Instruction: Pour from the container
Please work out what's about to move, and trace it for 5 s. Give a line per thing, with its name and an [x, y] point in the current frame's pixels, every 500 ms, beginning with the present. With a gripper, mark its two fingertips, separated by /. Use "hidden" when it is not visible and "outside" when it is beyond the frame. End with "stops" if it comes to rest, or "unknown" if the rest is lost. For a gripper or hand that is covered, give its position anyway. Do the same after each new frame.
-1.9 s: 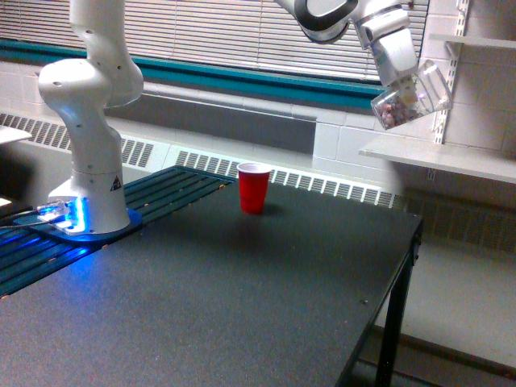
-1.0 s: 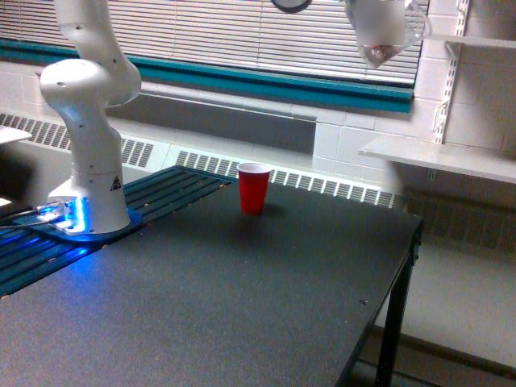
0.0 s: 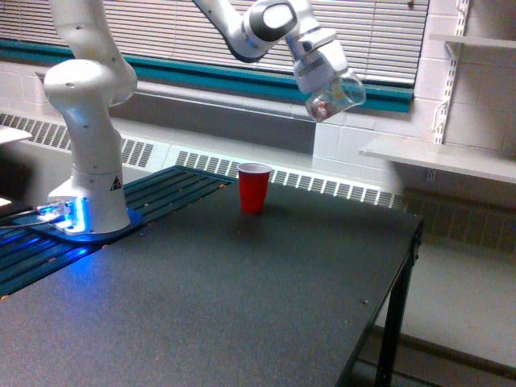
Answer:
clear plastic container: [335, 97] [312, 101] [293, 108] [280, 118] [271, 126] [264, 131] [262, 123] [251, 131] [253, 130] [256, 129] [258, 128]
small colorful pieces: [321, 110] [298, 113] [278, 119] [266, 128] [257, 136] [249, 139] [248, 132] [236, 140] [239, 139] [241, 137] [244, 135]
gripper: [334, 100]/[333, 101] [310, 101]/[308, 102] [290, 112]/[289, 112] [277, 121]/[276, 121] [271, 129]/[269, 129] [264, 133]/[262, 133] [262, 126]/[260, 127] [251, 134]/[249, 135] [254, 134]/[252, 134] [256, 133]/[254, 133] [258, 130]/[256, 131]

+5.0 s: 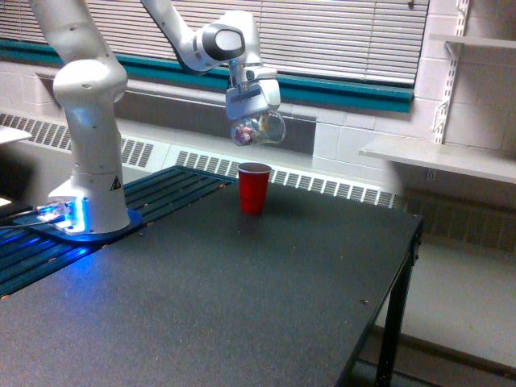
clear plastic container: [258, 128] [252, 133] [246, 137] [243, 141] [242, 143] [243, 144] [241, 146] [241, 147] [241, 146] [240, 147] [238, 148]
small colorful pieces: [244, 135] [238, 140] [233, 144] [229, 147] [229, 149] [229, 150] [228, 151] [228, 151] [230, 150] [230, 151] [239, 157]
gripper: [258, 130]/[256, 131] [252, 135]/[250, 135] [246, 141]/[245, 141] [243, 143]/[241, 144] [241, 146]/[239, 146] [243, 146]/[241, 146] [241, 149]/[239, 149] [240, 149]/[238, 150] [242, 148]/[240, 148] [241, 149]/[238, 149] [238, 150]/[236, 150]

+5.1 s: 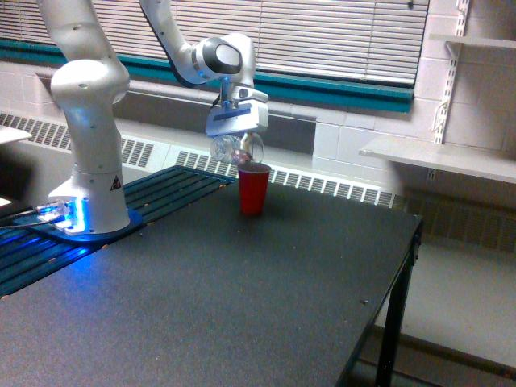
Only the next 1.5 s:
clear plastic container: [237, 148] [236, 148] [240, 144] [245, 139]

